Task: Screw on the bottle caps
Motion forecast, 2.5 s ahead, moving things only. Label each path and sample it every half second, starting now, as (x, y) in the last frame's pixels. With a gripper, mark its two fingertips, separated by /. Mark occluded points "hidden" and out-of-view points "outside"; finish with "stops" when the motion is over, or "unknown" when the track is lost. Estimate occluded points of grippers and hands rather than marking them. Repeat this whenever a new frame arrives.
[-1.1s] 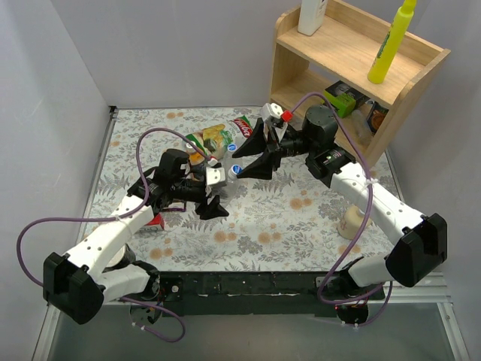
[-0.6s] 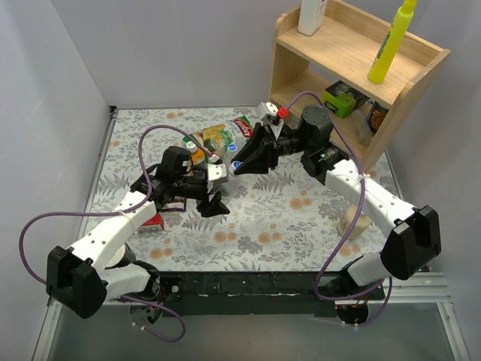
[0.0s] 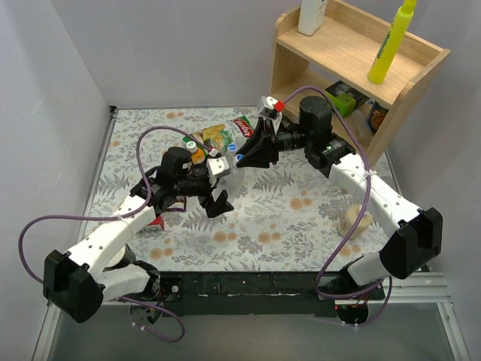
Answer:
clear plastic bottle with blue cap: (234, 178) (261, 183) (267, 190) (268, 191) (271, 194) (272, 195)
robot's left gripper: (225, 183)/(234, 208) (205, 209)/(214, 234) (202, 216)/(211, 240) stops
robot's right gripper: (237, 161)/(236, 154) (257, 167)/(258, 160) (261, 174)/(262, 167) (263, 173)/(264, 166) (265, 178)/(267, 169) (265, 181)/(268, 168)

